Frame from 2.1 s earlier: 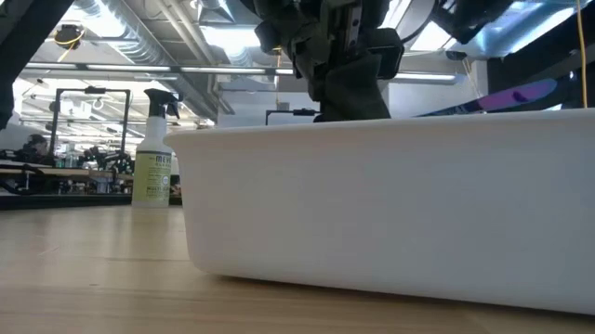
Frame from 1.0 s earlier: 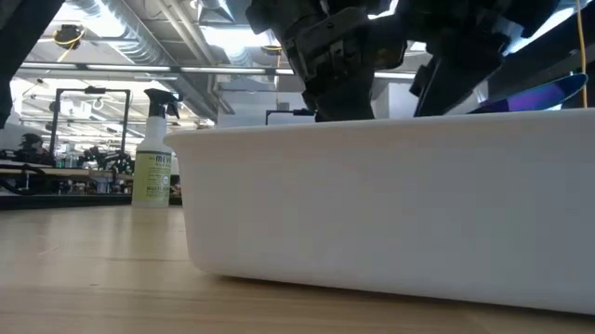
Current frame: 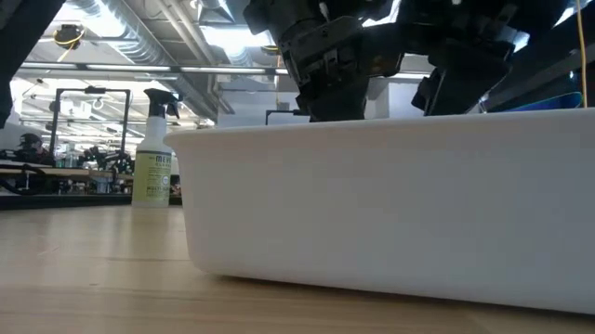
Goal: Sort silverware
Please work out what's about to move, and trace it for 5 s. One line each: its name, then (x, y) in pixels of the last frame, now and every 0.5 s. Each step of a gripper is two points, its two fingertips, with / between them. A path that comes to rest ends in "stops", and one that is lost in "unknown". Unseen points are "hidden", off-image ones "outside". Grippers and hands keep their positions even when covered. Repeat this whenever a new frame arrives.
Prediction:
iridescent knife: (515, 114) (504, 105) (505, 99) (510, 90) (512, 91) (513, 91) (515, 93) (515, 96) (518, 99) (522, 101) (533, 104)
robot's left gripper: (371, 162)/(371, 161) (376, 157)/(376, 157) (388, 141)/(388, 141) (393, 136)/(393, 135) (392, 135)/(392, 135) (391, 135)/(391, 135) (391, 135)/(391, 135) (391, 136)/(391, 136) (383, 141)/(383, 141) (366, 155)/(366, 149) (303, 169)/(299, 166)
robot's right gripper: (431, 135)/(426, 141) (417, 77)/(414, 82) (437, 90)/(420, 109) (436, 121)/(426, 131) (425, 127)/(420, 132) (424, 120)/(420, 126) (422, 121)/(418, 127) (421, 126)/(420, 127) (420, 126)/(420, 126) (426, 130)/(426, 130) (439, 140)/(439, 140)

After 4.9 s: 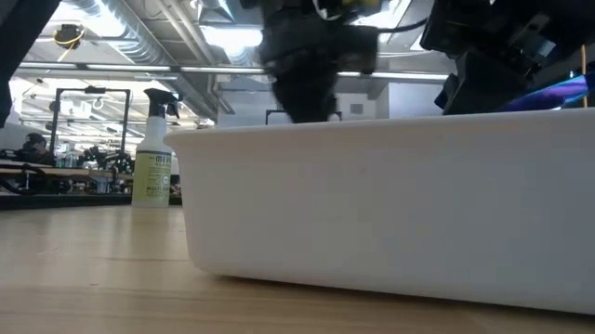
iridescent knife: (526, 103) (544, 101) (539, 93) (539, 92) (539, 92) (539, 71) hidden hidden hidden hidden hidden
robot's left gripper: (328, 163)/(326, 160) (317, 163)/(311, 160) (335, 164)/(330, 163) (330, 188)/(324, 189) (339, 204)/(334, 207) (349, 147)/(349, 145) (334, 88)/(336, 86) (269, 82)/(270, 77) (212, 89)/(207, 73) (217, 91)/(215, 74) (232, 95)/(232, 81)
robot's right gripper: (436, 139)/(436, 139) (485, 128)/(485, 128) (501, 107)/(501, 107) (506, 107)/(506, 107) (506, 106)/(506, 106) (501, 88)/(501, 88) outside outside outside (502, 145)/(502, 145) (521, 134)/(503, 168)

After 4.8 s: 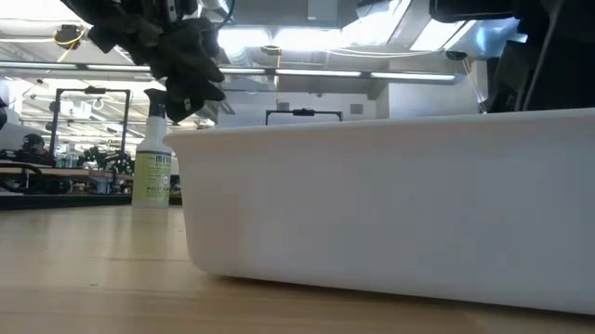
white plastic bin: (400, 206) (400, 206) (400, 206) (364, 205) (321, 204) (297, 203) stops
robot's left gripper: (223, 98)/(222, 83) (238, 85)/(238, 70) (242, 81)/(244, 66) (236, 84)/(237, 67) (226, 93)/(228, 76) (237, 106)/(240, 95) (246, 161)/(247, 156) (247, 171)/(248, 167) (245, 172)/(248, 167) (241, 176)/(243, 171) (241, 176)/(244, 171)
robot's right gripper: (547, 153)/(536, 169) (555, 54)/(541, 79) outside outside (455, 215)/(455, 215) (364, 116)/(363, 116) (312, 90)/(312, 90) (316, 142)/(315, 147) (305, 196)/(303, 196) (307, 211)/(306, 209) (327, 222)/(326, 221)

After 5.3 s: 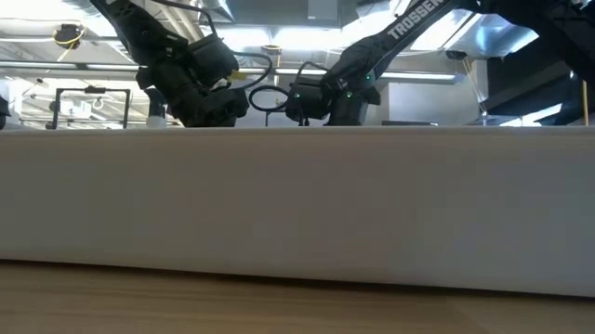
robot's left gripper: (241, 176)/(243, 171) (240, 176)/(243, 171) (252, 148)/(256, 141) (231, 162)/(235, 159) (227, 169)/(231, 166) (225, 170)/(229, 167) (226, 173)/(226, 172) (245, 203)/(243, 204) (243, 210)/(243, 210) (259, 194)/(259, 194) (258, 199)/(258, 199)
robot's right gripper: (326, 222)/(327, 222) (328, 219)/(328, 219) (327, 181)/(327, 181) (307, 205)/(310, 206) (303, 199)/(305, 199) (307, 208)/(309, 208) (321, 209)/(320, 210) (301, 166)/(303, 169) (297, 150)/(301, 155) (308, 178)/(313, 182) (312, 180)/(317, 187)

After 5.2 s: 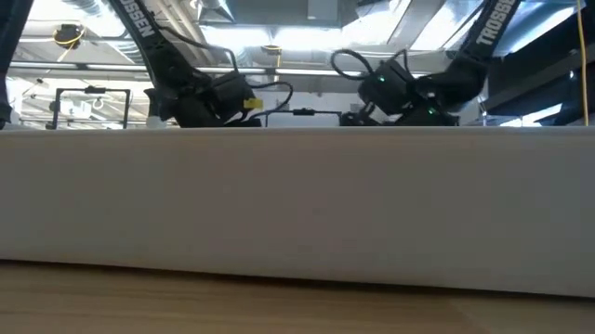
robot's left gripper: (255, 208)/(255, 208) (252, 216)/(252, 216) (258, 207)/(258, 207) (255, 220)/(255, 220) (253, 221)/(253, 221) (255, 221)/(255, 221) (258, 219)/(258, 219) stops
robot's right gripper: (326, 196)/(331, 200) (343, 208)/(346, 210) (349, 215)/(350, 215) (354, 221)/(354, 222) (360, 226)/(360, 226) (362, 223)/(361, 223) (369, 228)/(367, 227) (371, 228)/(369, 227) (365, 222)/(363, 221) stops

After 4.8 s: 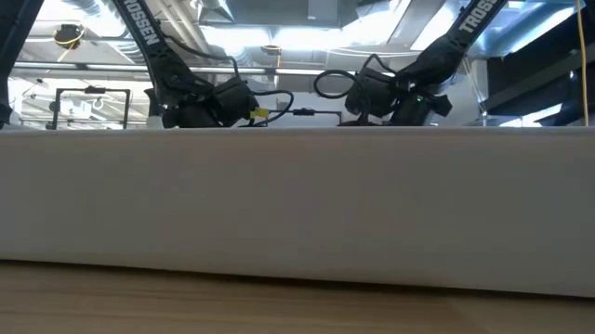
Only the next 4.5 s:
robot's left gripper: (260, 218)/(260, 218) (261, 218)/(261, 218) (261, 218)/(261, 218) (262, 216)/(262, 216) (281, 164)/(281, 164) (273, 148)/(273, 148) (265, 122)/(266, 120) (255, 141)/(271, 115) (256, 166)/(262, 158) (249, 195)/(253, 190)
robot's right gripper: (364, 221)/(361, 221) (367, 223)/(363, 221) (372, 225)/(370, 224) (374, 226)/(372, 224) (368, 218)/(367, 217) (346, 188)/(346, 189) (346, 182)/(346, 182) (343, 180)/(342, 181) (345, 205)/(344, 206) (346, 222)/(344, 221)

